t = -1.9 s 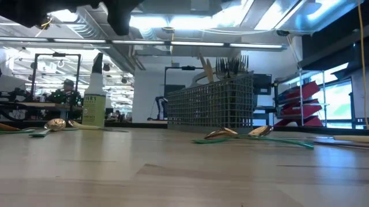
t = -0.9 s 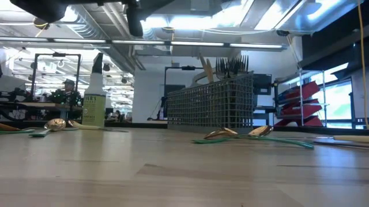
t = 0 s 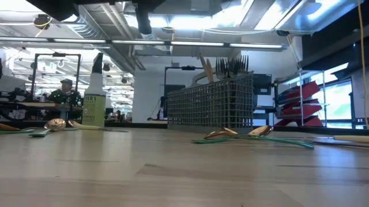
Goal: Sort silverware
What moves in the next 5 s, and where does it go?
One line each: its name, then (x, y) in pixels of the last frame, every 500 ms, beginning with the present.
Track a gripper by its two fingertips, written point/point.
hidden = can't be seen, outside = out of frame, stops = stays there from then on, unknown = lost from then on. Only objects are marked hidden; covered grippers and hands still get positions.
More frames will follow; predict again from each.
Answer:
cream-handled knife: hidden hidden hidden hidden (198, 40) (197, 43) (202, 72) (205, 91) stops
robot's left gripper: outside outside outside (186, 19)/(186, 18) (204, 45)/(204, 44) (206, 61)/(206, 61) (207, 56)/(208, 56) (206, 56)/(209, 56) outside outside (113, 13)/(101, 4)

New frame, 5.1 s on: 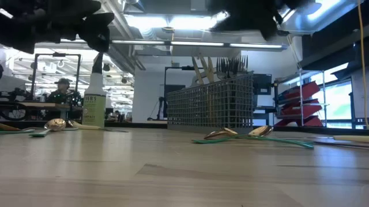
cream-handled knife: (362, 146) (362, 146) (362, 146) (362, 146) (362, 146) (359, 146) (353, 131) (343, 96) (337, 75) hidden hidden
robot's left gripper: (112, 15)/(101, 7) (115, 18)/(104, 9) (115, 20)/(105, 11) (116, 20)/(106, 12) (116, 21)/(106, 13) (116, 22)/(106, 15) (115, 25)/(106, 17) (115, 26)/(105, 19) (115, 26)/(105, 19) (112, 33)/(101, 24) (108, 2)/outside
robot's right gripper: (209, 9)/(211, 28) outside outside outside outside outside outside outside outside outside outside

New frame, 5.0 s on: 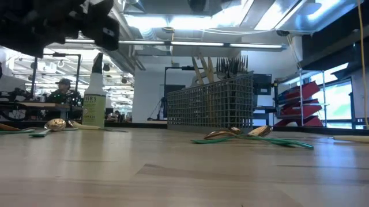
cream-handled knife: hidden hidden hidden hidden hidden (146, 4) (163, 12) (181, 23) (199, 34) (204, 45) (207, 65)
robot's left gripper: (110, 0)/outside outside outside outside outside outside outside outside (207, 29)/(207, 30) (211, 49)/(211, 49) (214, 61)/(213, 62)
robot's right gripper: outside outside outside outside outside outside (238, 53)/(249, 54) (251, 91)/(264, 88) (257, 99)/(270, 98) (263, 94)/(275, 94) (266, 95)/(277, 93)

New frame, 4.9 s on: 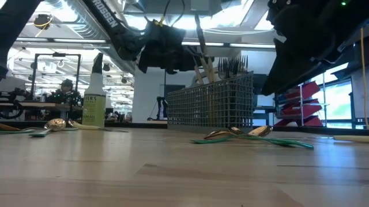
cream-handled knife: (206, 56) (211, 90) stops
cream-handled knife: (337, 138) (337, 138) (337, 138) (337, 138) (337, 138) (337, 138) (337, 138) (331, 117) (311, 79) (248, 33) (229, 17)
gold spoon with green handle: (235, 136) (235, 136) (235, 136) (235, 136) (235, 136) (235, 136) (235, 136) (208, 137) stops
gold spoon with green handle: (258, 137) (258, 137) (258, 137) (258, 137) (258, 137) (258, 137) (258, 137) (238, 137) stops
robot's left gripper: (213, 60)/(213, 60) (215, 54)/(214, 56) outside outside (163, 34)/(158, 32) (165, 46)/(158, 45) (165, 46)/(157, 45) (165, 46)/(158, 45) (168, 47)/(159, 45) (181, 41)/(170, 38) (203, 18)/(195, 5)
robot's right gripper: (263, 94)/(275, 93) (279, 100)/(289, 94) (329, 100)/(333, 88) (368, 112)/(363, 108) (361, 128)/(349, 124) outside/(357, 144) (363, 148)/(361, 148) (352, 120)/(351, 121) (316, 84)/(316, 85) (232, 23)/(232, 25) outside

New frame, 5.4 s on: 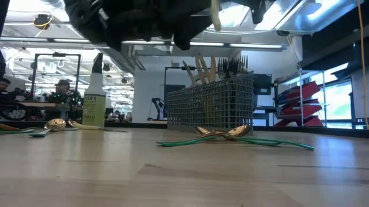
cream-handled knife: (211, 91) (211, 91) (211, 91) (211, 91) (211, 91) (211, 91) (214, 91) (217, 91) stops
cream-handled knife: (214, 5) (213, 6) (212, 7) (210, 8) (204, 11) (199, 12) (203, 24) (209, 47) (215, 89) stops
robot's left gripper: (215, 16)/(209, 2) (224, 10)/outside (223, 6)/(222, 3) (221, 13)/(220, 10) (212, 26)/(212, 24) (204, 20)/(205, 18) (215, 50)/(216, 49) (217, 53)/(218, 51) (216, 55)/(219, 51) (193, 4)/outside outside
robot's right gripper: outside outside outside outside/(210, 3) outside outside outside outside outside outside/(229, 3) (228, 9)/(227, 30)

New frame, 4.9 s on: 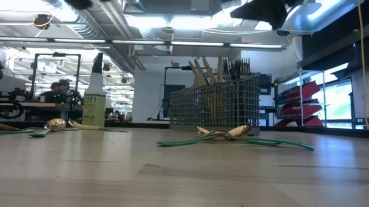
robot's left gripper: outside (135, 36)/(132, 31) (132, 65)/(132, 64) (116, 102)/(119, 106) (117, 92)/(111, 97) (104, 101)/(92, 104) (98, 102)/(86, 102) (96, 112)/(84, 112) (95, 123)/(85, 123) (95, 126)/(84, 127) (93, 129)/(83, 130)
robot's right gripper: outside/(229, 17) (226, 82)/(226, 90) (182, 82)/(190, 82) (182, 84)/(188, 86) (196, 79)/(198, 83) (209, 67)/(209, 78) (216, 77)/(217, 87) (219, 71)/(223, 85) stops

